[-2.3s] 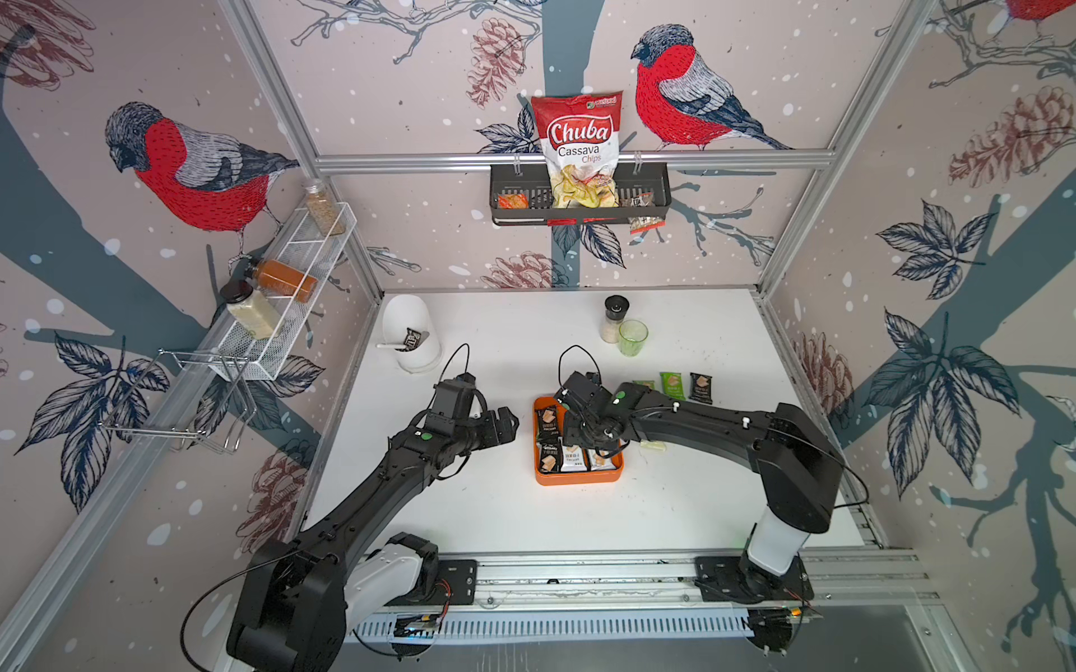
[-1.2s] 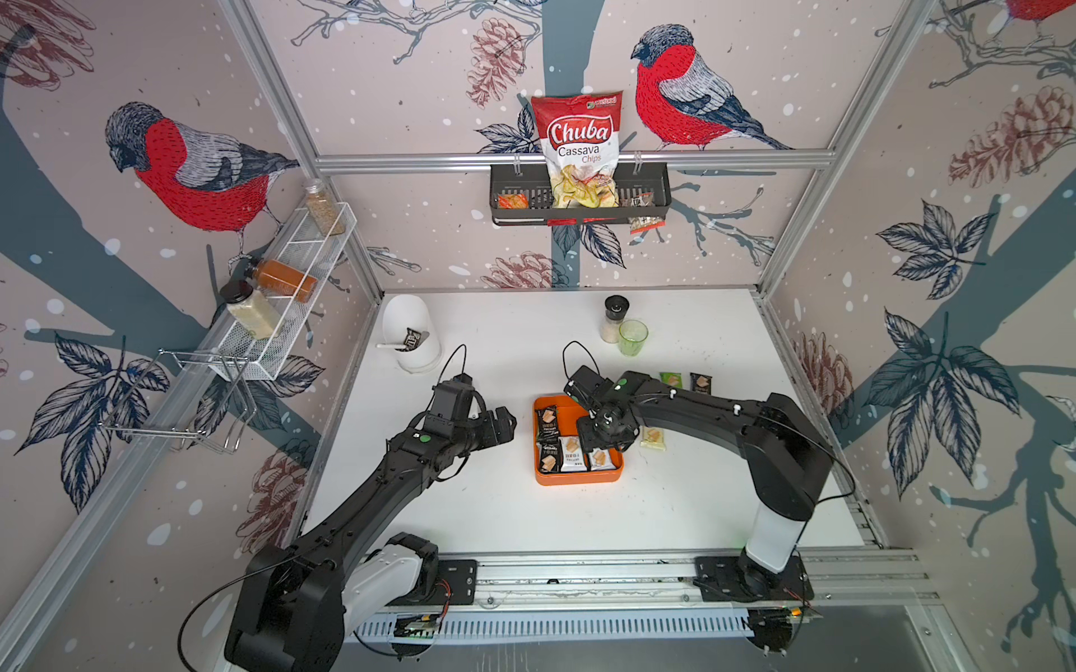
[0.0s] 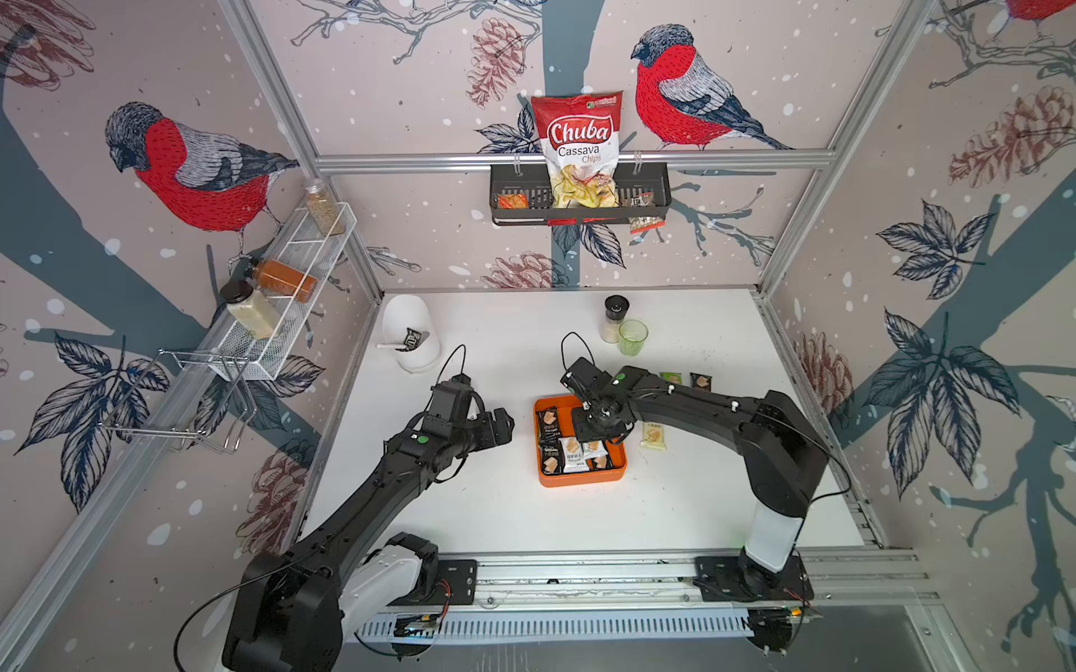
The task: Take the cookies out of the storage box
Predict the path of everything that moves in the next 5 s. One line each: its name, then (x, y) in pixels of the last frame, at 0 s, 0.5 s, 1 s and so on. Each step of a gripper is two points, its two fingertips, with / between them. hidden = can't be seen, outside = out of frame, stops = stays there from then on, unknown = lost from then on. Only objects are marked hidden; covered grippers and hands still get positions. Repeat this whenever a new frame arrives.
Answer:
white cookie packet: (594, 445) (605, 413) (671, 413) (688, 428) (682, 428) (679, 427) (679, 427) hidden hidden (679, 427) (679, 427)
robot's right gripper: (579, 434)/(596, 432) (593, 399)/(610, 400) (662, 402)/(680, 406) (679, 416)/(696, 421) (671, 420)/(688, 424) (667, 409)/(692, 414) (639, 398)/(666, 401) (582, 421)/(606, 420) (585, 448)/(608, 445) stops

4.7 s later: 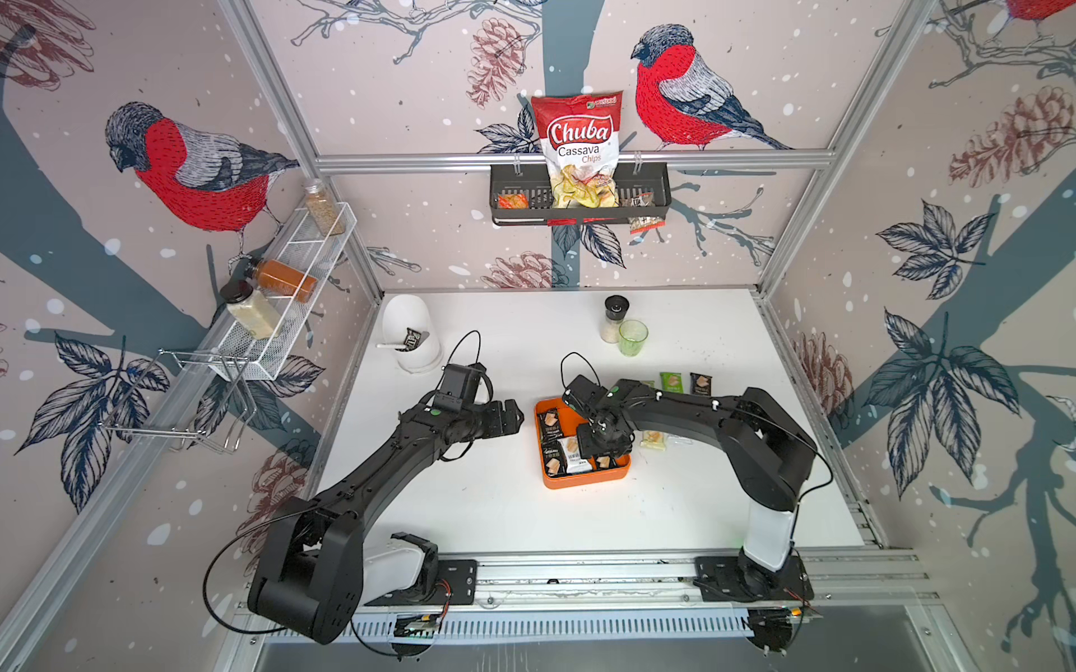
black cookie packet: (604, 454) (601, 449) (597, 439) (599, 419) (639, 412) (701, 425) (723, 435) (718, 433) (718, 433) hidden hidden
robot's left gripper: (488, 424)/(523, 417) (485, 423)/(521, 417) (482, 426)/(517, 420) (485, 426)/(521, 424) (491, 425)/(528, 423) (503, 418)/(540, 417) (511, 416)/(549, 413) (500, 419)/(539, 415) (506, 421)/(543, 416) (523, 422)/(557, 416) (533, 410)/(565, 402)
robot's right gripper: (585, 453)/(610, 449) (589, 447)/(607, 445) (584, 430)/(602, 428) (581, 413)/(598, 412) (622, 389)/(640, 392) (703, 411)/(720, 418) (714, 422)/(731, 430) (708, 423)/(730, 432) (685, 411)/(711, 418) (642, 439)/(668, 444) (614, 450)/(640, 453)

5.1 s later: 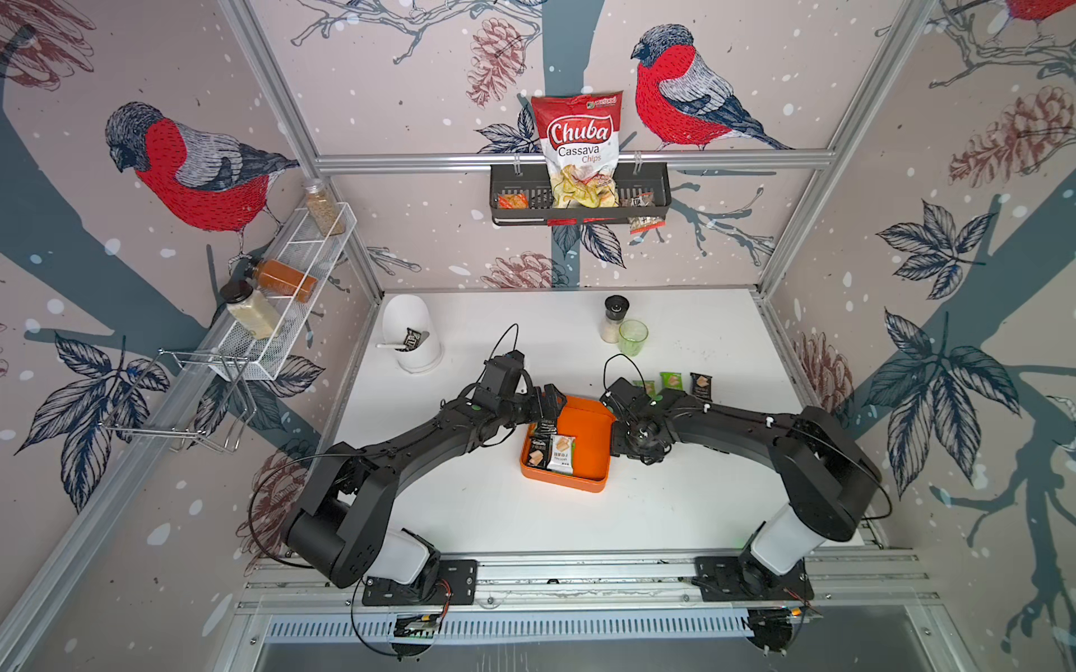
white cookie packet: (562, 454) (562, 454) (562, 454) (562, 454) (562, 454) (562, 453) (564, 451) (567, 444) (541, 415) (498, 385) (499, 382)
robot's left gripper: (533, 407)/(565, 400) (529, 403)/(564, 400) (550, 437)/(575, 435) (554, 442)/(581, 440) (550, 446)/(576, 446) (550, 453)/(573, 454) (556, 452)/(573, 453) (557, 441)/(575, 439) (527, 414)/(544, 409) (489, 383)/(504, 380) (492, 380)/(507, 380)
robot's right gripper: (615, 449)/(641, 452) (642, 405)/(668, 415) (655, 393)/(680, 401) (661, 399)/(685, 406) (670, 394)/(694, 402) (671, 394)/(695, 402) (672, 391)/(696, 400) (671, 391)/(693, 399) (651, 398)/(673, 405) (655, 386)/(677, 397) (654, 377)/(676, 390)

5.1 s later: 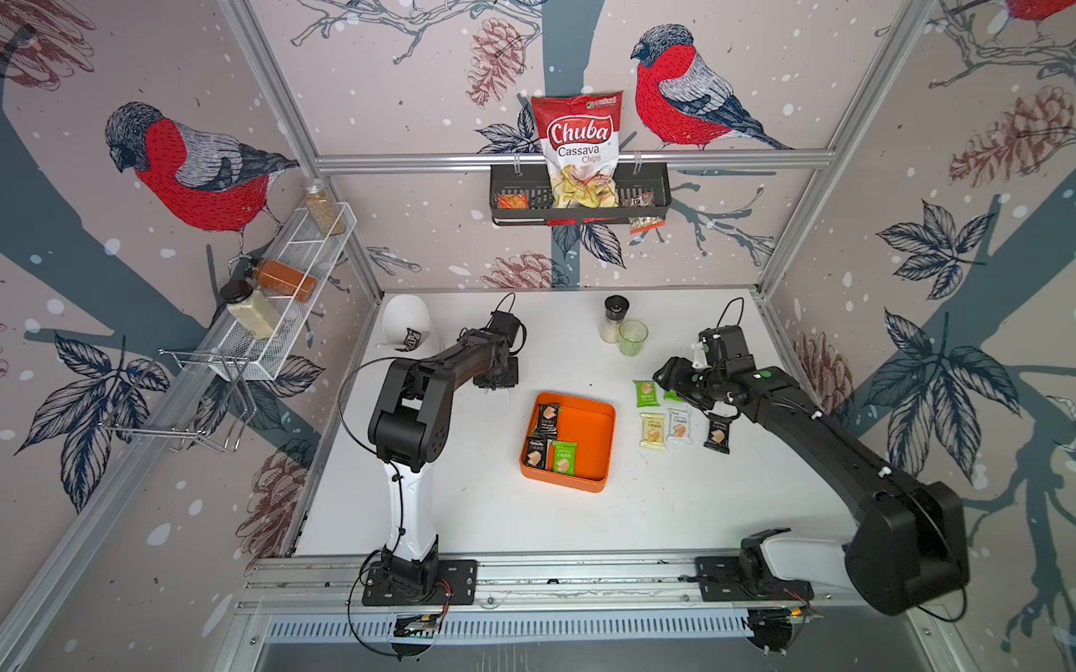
green cookie packet: (565, 457) (565, 457) (565, 457) (565, 457) (565, 457) (565, 457) (565, 457) (571, 460) (580, 449) (558, 416) (494, 398)
robot's left gripper: (492, 381)/(507, 381) (487, 377)/(511, 376) (503, 386)/(528, 381) (526, 429)/(554, 423) (550, 444)/(578, 441) (551, 450)/(579, 451) (554, 456)/(581, 458) (562, 456)/(580, 458) (574, 439)/(591, 440) (553, 404)/(571, 404) (484, 388)/(500, 385)
robot's right gripper: (654, 377)/(675, 389) (654, 372)/(675, 385) (651, 380)/(673, 391) (645, 387)/(666, 397) (650, 396)/(671, 405) (659, 395)/(680, 405) (662, 394)/(683, 404) (663, 390)/(685, 400) (662, 385)/(684, 395) (653, 381)/(674, 392) (624, 367)/(644, 378)

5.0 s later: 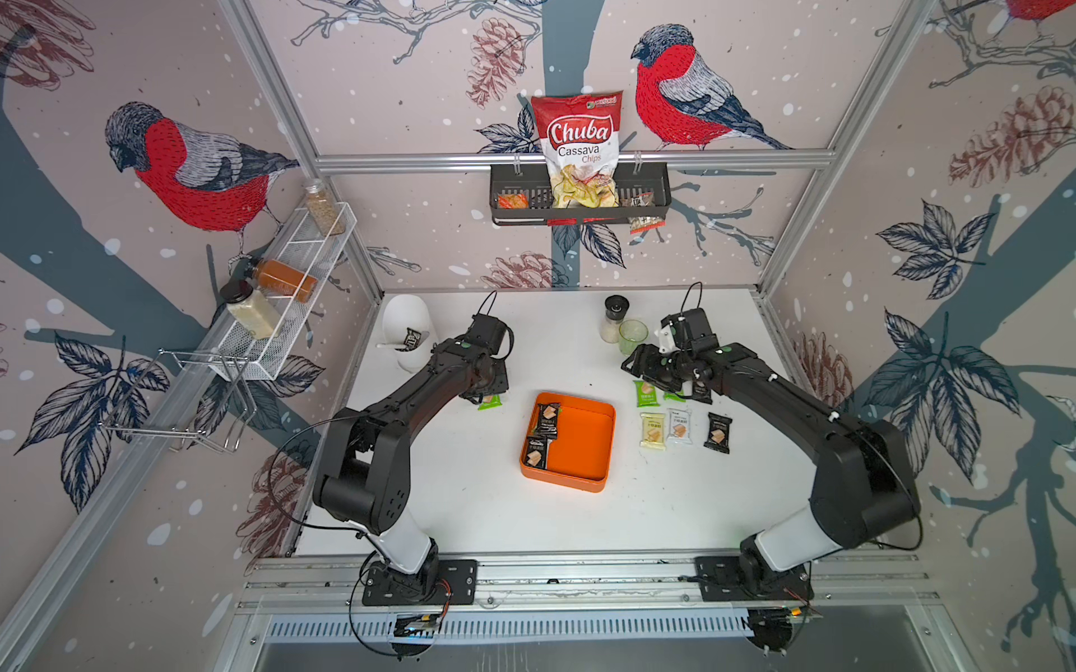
robot's left gripper: (480, 388)/(497, 385) (466, 384)/(482, 382) (465, 382)/(486, 381) (478, 368)/(501, 363) (517, 382)/(549, 376) (539, 409)/(572, 408) (538, 416)/(570, 416) (539, 418)/(570, 419) (542, 421)/(561, 422) (547, 413)/(564, 414) (545, 399)/(564, 399)
robot's right gripper: (622, 366)/(643, 376) (617, 356)/(638, 367) (623, 353)/(643, 364) (628, 351)/(648, 362) (635, 365)/(655, 376) (643, 374)/(664, 385) (654, 371)/(675, 382) (661, 369)/(682, 381) (661, 369)/(681, 381) (654, 372)/(674, 384) (629, 367)/(649, 378)

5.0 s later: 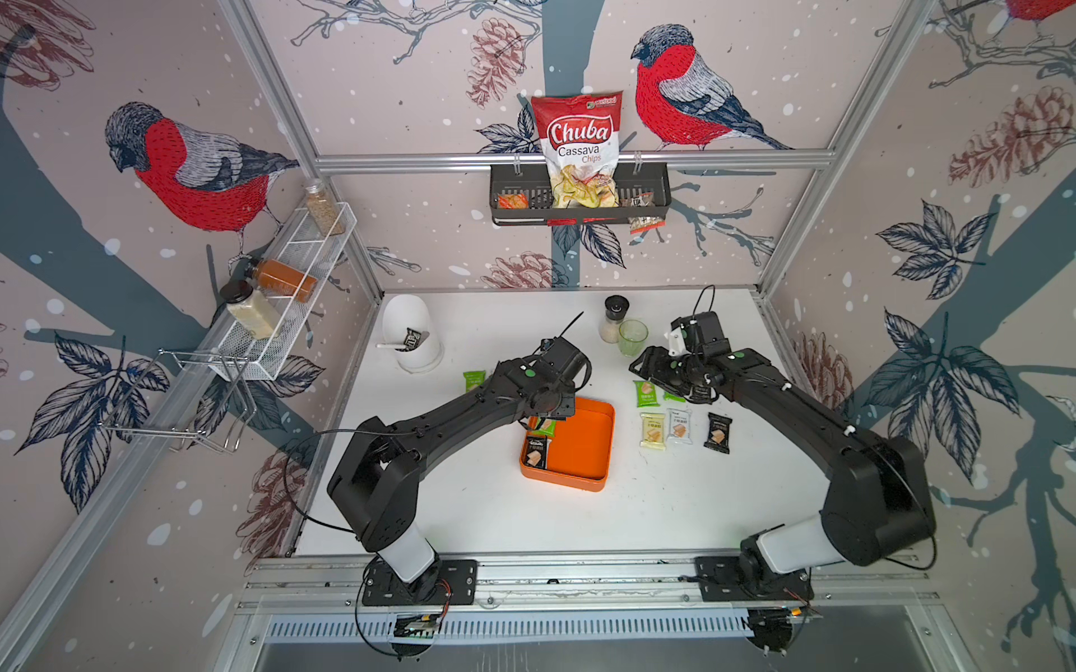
black cookie packet: (550, 405) (526, 373) (526, 365) (533, 366) (533, 366) hidden (533, 366) stops
robot's left gripper: (546, 401)/(565, 401) (518, 371)/(535, 370) (520, 362)/(536, 363) (520, 358)/(545, 359) (529, 372)/(558, 371) (544, 404)/(574, 403) (545, 412)/(575, 414) (540, 419)/(569, 421) (553, 414)/(583, 415) (546, 422)/(575, 423) (554, 421)/(570, 422)
robot's right gripper: (630, 368)/(651, 379) (628, 365)/(648, 377) (637, 365)/(658, 379) (649, 365)/(670, 380) (648, 370)/(669, 383) (647, 376)/(668, 387) (653, 376)/(673, 388) (665, 374)/(684, 387) (666, 374)/(685, 387) stops

